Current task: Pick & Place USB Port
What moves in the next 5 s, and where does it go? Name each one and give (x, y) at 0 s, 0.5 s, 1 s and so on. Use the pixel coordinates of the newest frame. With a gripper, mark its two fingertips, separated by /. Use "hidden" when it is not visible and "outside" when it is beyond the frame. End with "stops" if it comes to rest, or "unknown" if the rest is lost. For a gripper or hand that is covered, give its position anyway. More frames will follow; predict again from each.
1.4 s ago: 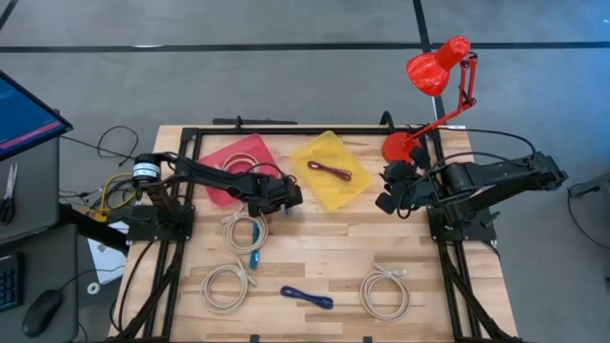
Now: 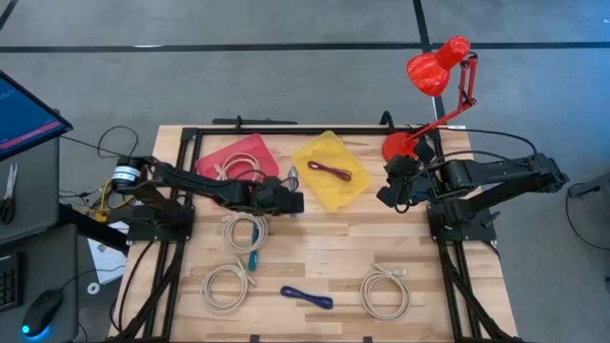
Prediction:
gray bundled cable: (294, 191) (304, 176) (314, 161) (320, 153) (320, 157) (318, 162) stops
robot's left gripper: (292, 206)/(294, 206) (292, 181)/(293, 181) (304, 165)/(305, 165) (322, 166)/(323, 166) (318, 171)/(319, 171) (317, 175)/(318, 175) (315, 174)/(318, 174) (328, 175)/(331, 175) (326, 175)/(326, 176) (290, 184)/(290, 184) (275, 194)/(275, 194)
robot's right gripper: (384, 166)/(388, 161) (386, 161)/(390, 157) (385, 158)/(390, 153) (385, 158)/(390, 153) (385, 158)/(390, 153) (385, 157)/(390, 153) (385, 157)/(390, 153) (386, 157)/(390, 153) (383, 165)/(386, 160) (374, 174)/(376, 168) (361, 198)/(363, 192)

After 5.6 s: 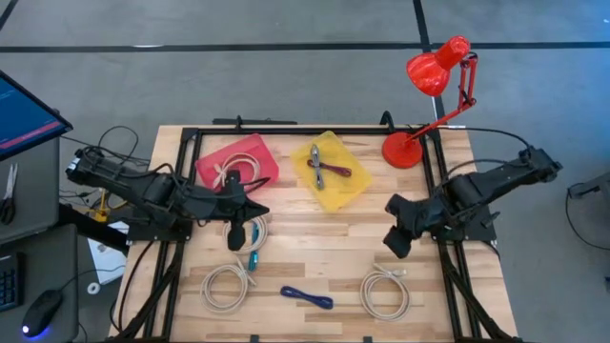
beige coiled cable: (385, 293) (385, 293) (385, 293) (385, 293) (385, 293) (384, 291) (380, 270) (365, 229) (347, 197) (332, 172) (325, 161)
robot's left gripper: (269, 210)/(269, 210) (268, 217)/(268, 217) (267, 220)/(267, 220) (267, 219)/(267, 219) (267, 219)/(267, 219) (267, 219)/(267, 219) (267, 219)/(267, 219) (272, 208)/(272, 208) (281, 169)/(281, 169) (285, 154)/(285, 154) (301, 153)/(302, 154)
robot's right gripper: (384, 244)/(386, 241) (396, 269)/(398, 267) (394, 282)/(401, 276) (393, 295)/(403, 285) (400, 292)/(403, 288) (401, 286)/(402, 286) (390, 259)/(390, 259) (373, 218)/(373, 218) (355, 184)/(355, 184) (335, 154)/(335, 154) (332, 148)/(332, 147)

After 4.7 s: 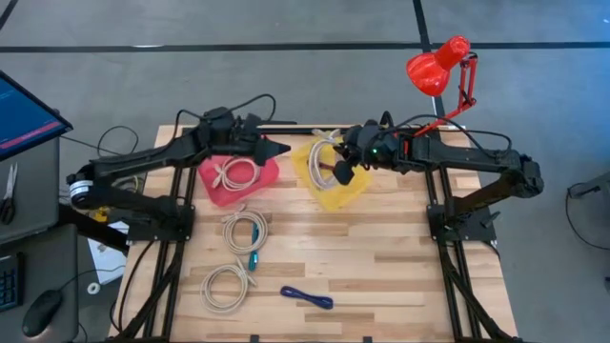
beige coiled cable: (326, 162) (324, 161) (321, 160) (313, 161) (313, 163) (313, 161) (287, 149) (234, 139) (225, 159) (225, 173) (224, 179)
robot's left gripper: (291, 150)/(291, 150) (304, 156)/(304, 156) (305, 156)/(305, 157) (306, 160)/(306, 161) (306, 160)/(306, 160) (306, 159)/(306, 159) (290, 157)/(290, 157) (236, 153)/(236, 153) (236, 167)/(237, 167) (237, 178)/(238, 178) (236, 186)/(238, 187)
robot's right gripper: (333, 148)/(333, 148) (333, 146)/(333, 146) (334, 142)/(334, 142) (317, 152)/(317, 152) (316, 151)/(316, 151) (334, 162)/(338, 156) (369, 162)/(373, 154) (374, 156)/(378, 150) (362, 163)/(366, 157) stops

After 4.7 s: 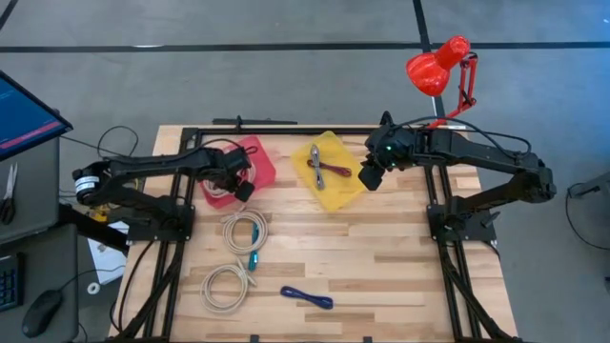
robot's left gripper: (235, 184)/(236, 185) (238, 184)/(241, 185) (246, 186)/(251, 189) (251, 166)/(255, 169) (244, 155)/(247, 158) (254, 179)/(255, 184) (257, 194)/(257, 196) stops
robot's right gripper: (360, 164)/(365, 158) (361, 163)/(365, 157) (361, 163)/(365, 157) (361, 163)/(365, 157) (360, 163)/(364, 157) (360, 173)/(364, 167) (364, 193)/(367, 186) (358, 200)/(360, 193) (341, 224)/(342, 216) (328, 257)/(330, 247) (325, 292)/(329, 286)

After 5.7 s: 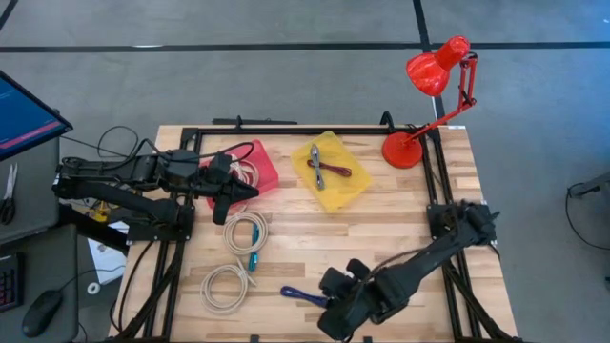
dark blue bundled cable: (307, 297) (307, 297) (307, 297) (307, 297) (307, 297) (305, 296) (307, 266) (309, 229) (311, 191) (319, 139) (327, 137)
robot's right gripper: (324, 297)/(328, 290) (325, 308)/(329, 302) (321, 311)/(325, 305) (321, 302)/(324, 296) (317, 307)/(321, 301) (319, 311)/(321, 308) (321, 306)/(321, 305) (326, 262)/(326, 262) (325, 199)/(325, 199) (332, 151)/(332, 151) (343, 144)/(343, 144)

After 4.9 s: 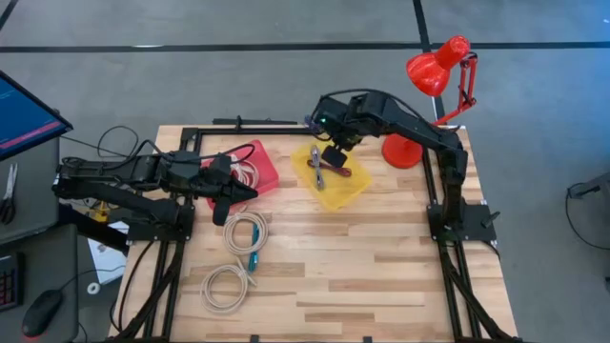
dark blue bundled cable: (327, 131) (330, 161) (331, 171) (333, 179) stops
robot's left gripper: (257, 193)/(257, 195) (257, 193)/(257, 195) (257, 193)/(257, 195) (257, 193)/(257, 195) (257, 193)/(257, 195) (257, 193)/(257, 195) (257, 194)/(257, 196) (249, 213)/(249, 215) (254, 221)/(254, 221) (260, 222)/(260, 222) (252, 233)/(256, 238)
robot's right gripper: (340, 140)/(340, 140) (339, 167)/(339, 167) (341, 180)/(341, 180) (343, 184)/(343, 184) (342, 187)/(344, 183) (323, 173)/(324, 171) (341, 169)/(341, 168) (353, 192)/(353, 192) (358, 197)/(358, 197) stops

